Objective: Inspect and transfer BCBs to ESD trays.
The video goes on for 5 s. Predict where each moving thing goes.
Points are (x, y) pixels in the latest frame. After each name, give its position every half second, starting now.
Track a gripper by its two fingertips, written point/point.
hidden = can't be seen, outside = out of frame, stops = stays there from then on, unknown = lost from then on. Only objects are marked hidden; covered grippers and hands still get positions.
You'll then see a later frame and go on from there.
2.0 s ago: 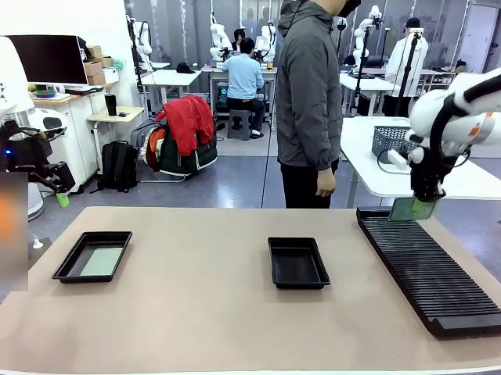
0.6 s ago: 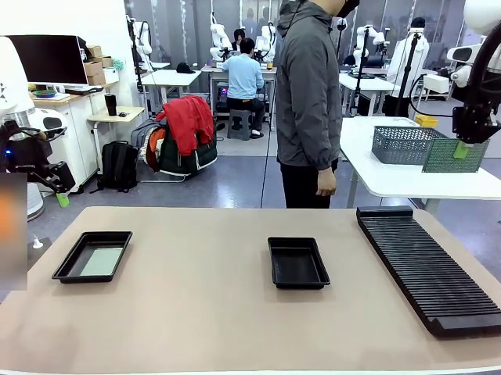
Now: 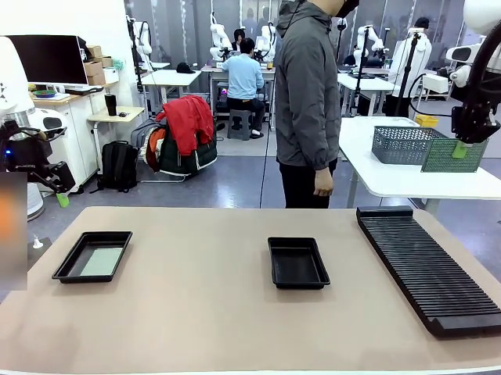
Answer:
green circuit board: (454, 155) (454, 155) (440, 157) (403, 164) (368, 183) (338, 205) (312, 225) (302, 241) (295, 249) (293, 253) (291, 256)
robot's right gripper: (456, 157)/(456, 157) (456, 157)/(456, 157) (443, 159)/(443, 159) (405, 164)/(405, 164) (366, 184)/(365, 184) (329, 206)/(328, 206) (309, 227)/(309, 226) (300, 244)/(300, 243) (292, 251)/(292, 250) (289, 257)/(289, 256) (288, 259)/(288, 258)

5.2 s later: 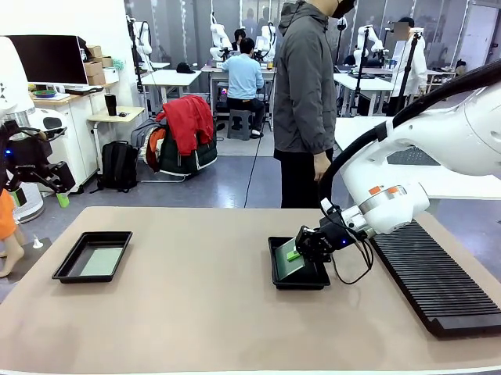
robot's right gripper: (288, 258)/(288, 258) (291, 260)/(286, 255) (301, 259)/(285, 247) (318, 255)/(291, 245) (340, 244)/(307, 239) (346, 237)/(313, 234) (346, 237)/(313, 234) (346, 237)/(313, 234) (346, 237)/(313, 234) (346, 237)/(313, 234) (348, 235)/(314, 230)

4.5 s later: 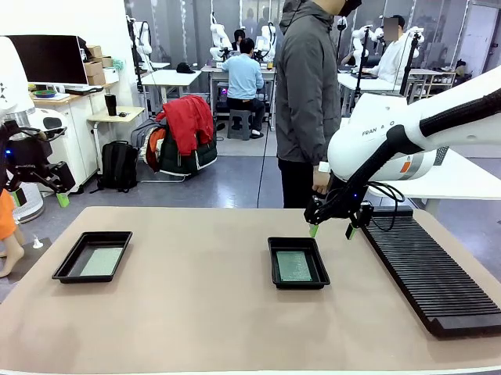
robot's left gripper: (63, 206)/(25, 203) (65, 204)/(28, 202) (103, 204)/(63, 204) (154, 213)/(112, 214) (212, 216)/(171, 217) (255, 224)/(216, 225) (278, 231)/(240, 231) (290, 241)/(255, 240) (291, 254)/(258, 254) (288, 260)/(256, 260) (288, 262)/(256, 261)
robot's right gripper: (346, 237)/(313, 234) (348, 235)/(314, 230) (368, 235)/(336, 224) (385, 242)/(358, 227) (394, 246)/(371, 228) (398, 245)/(380, 228) stops

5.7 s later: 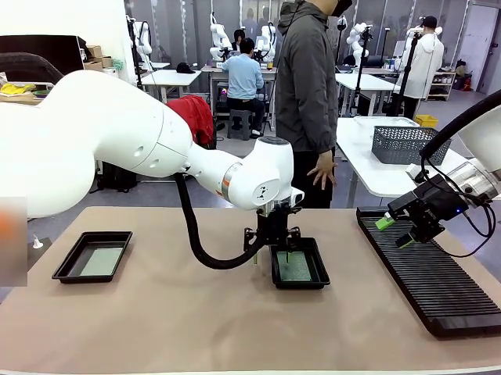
green circuit board: (294, 266) (294, 266) (294, 266) (294, 266) (294, 266) (292, 266) (292, 266) (291, 265) (286, 259) (276, 251) (248, 244)
black plastic tray: (298, 262) (298, 262) (298, 262) (298, 262) (298, 262) (297, 263) (296, 264) (296, 263) (290, 256) (279, 248) (248, 241)
robot's left gripper: (287, 261)/(257, 261) (285, 261)/(258, 262) (282, 263)/(261, 263) (279, 261)/(265, 261) (274, 261)/(268, 262) (271, 261)/(270, 261) (272, 261)/(271, 261) (272, 260)/(271, 261) (267, 254)/(266, 254) (259, 246)/(258, 246) (228, 239)/(227, 239)

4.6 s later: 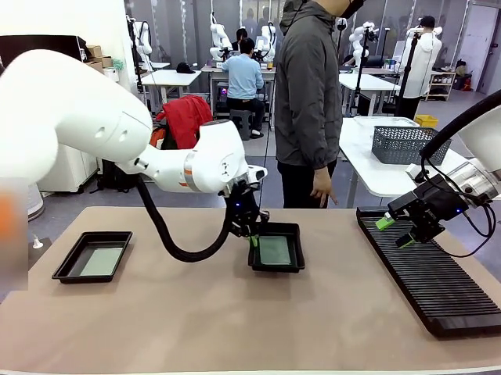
green circuit board: (274, 250) (242, 243) (202, 245) (186, 251) (175, 256) (172, 259) stops
black plastic tray: (276, 247) (241, 240) (200, 241) (183, 247) (172, 252) (169, 256) stops
robot's left gripper: (255, 244)/(254, 244) (220, 237)/(219, 237) (185, 237)/(184, 237) (165, 246)/(164, 247) (153, 252)/(152, 252) (151, 254)/(150, 254) (150, 255)/(149, 255) (155, 252)/(141, 255) (156, 239)/(126, 240) (143, 225)/(107, 222) (139, 220)/(103, 217)

